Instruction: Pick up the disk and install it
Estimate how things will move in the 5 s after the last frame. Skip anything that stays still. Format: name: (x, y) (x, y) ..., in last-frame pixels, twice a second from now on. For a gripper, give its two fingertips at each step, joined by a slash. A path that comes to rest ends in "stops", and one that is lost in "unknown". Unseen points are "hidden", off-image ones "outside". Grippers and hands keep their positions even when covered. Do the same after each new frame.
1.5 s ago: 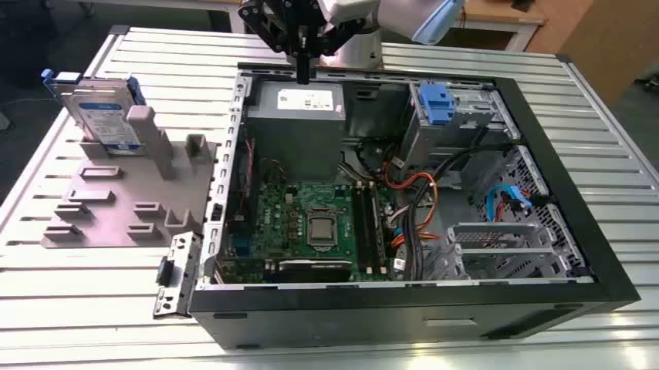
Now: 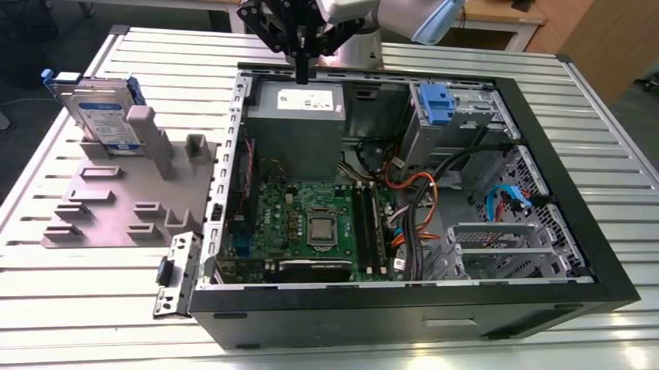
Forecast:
gripper: (302, 80)/(302, 80) (300, 80)/(299, 80) (300, 80)/(299, 80) (298, 80)/(298, 80) (297, 80)/(297, 80) (296, 80)/(296, 80) (296, 80)/(295, 80) (296, 80)/(295, 80) (295, 80)/(294, 79) (290, 79)/(290, 79) (284, 78)/(283, 77)

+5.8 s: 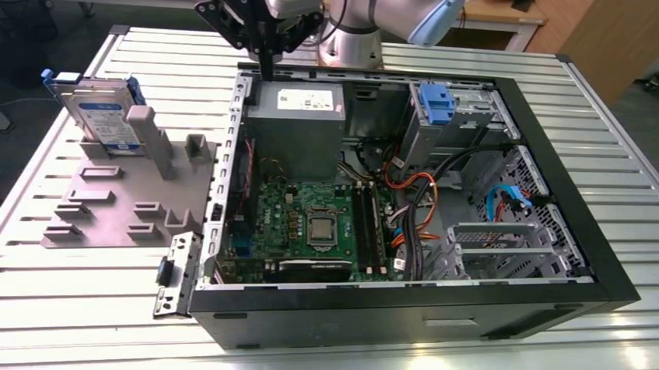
gripper: (270, 77)/(269, 77) (264, 76)/(264, 76) (261, 77)/(261, 76) (259, 76)/(258, 76) (258, 76)/(258, 76) (257, 76)/(256, 76) (254, 76)/(253, 76) (252, 76)/(251, 76) (249, 76)/(248, 76) stops

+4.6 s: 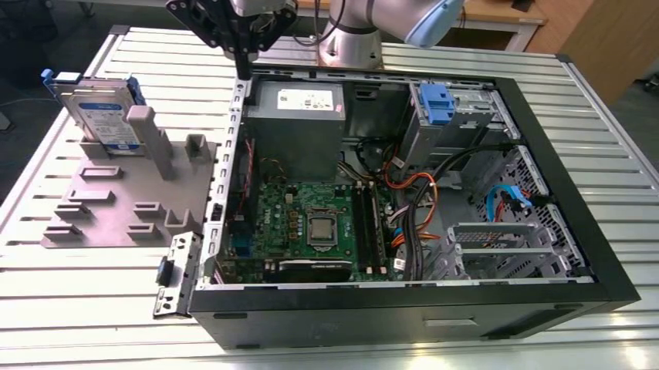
gripper: (247, 75)/(246, 75) (246, 75)/(245, 75) (244, 74)/(244, 74) (242, 74)/(241, 74) (241, 74)/(240, 74) (240, 74)/(240, 74) (239, 74)/(238, 74) (237, 74)/(236, 74) (235, 74)/(234, 74) stops

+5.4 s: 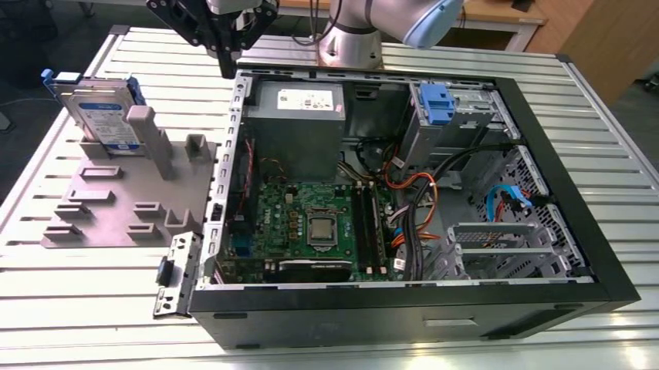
gripper: (231, 74)/(230, 74) (230, 74)/(230, 74) (225, 74)/(225, 74) (223, 74)/(222, 74) (221, 74)/(221, 74) (220, 74)/(219, 74) (217, 74)/(217, 74) (217, 74)/(217, 74) (216, 74)/(215, 74) (212, 73)/(212, 73) (210, 73)/(210, 73)

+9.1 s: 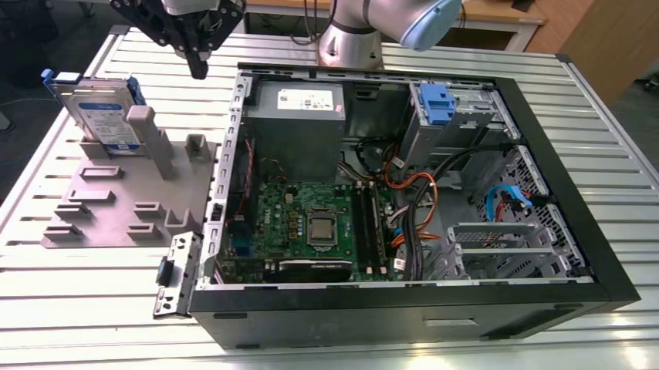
gripper: (202, 74)/(201, 74) (201, 74)/(200, 74) (201, 74)/(200, 74) (200, 74)/(199, 74) (194, 74)/(193, 74) (189, 74)/(188, 74) (186, 74)/(185, 74) (185, 74)/(184, 74) (184, 74)/(184, 74) (181, 74)/(181, 74) (173, 74)/(172, 74)

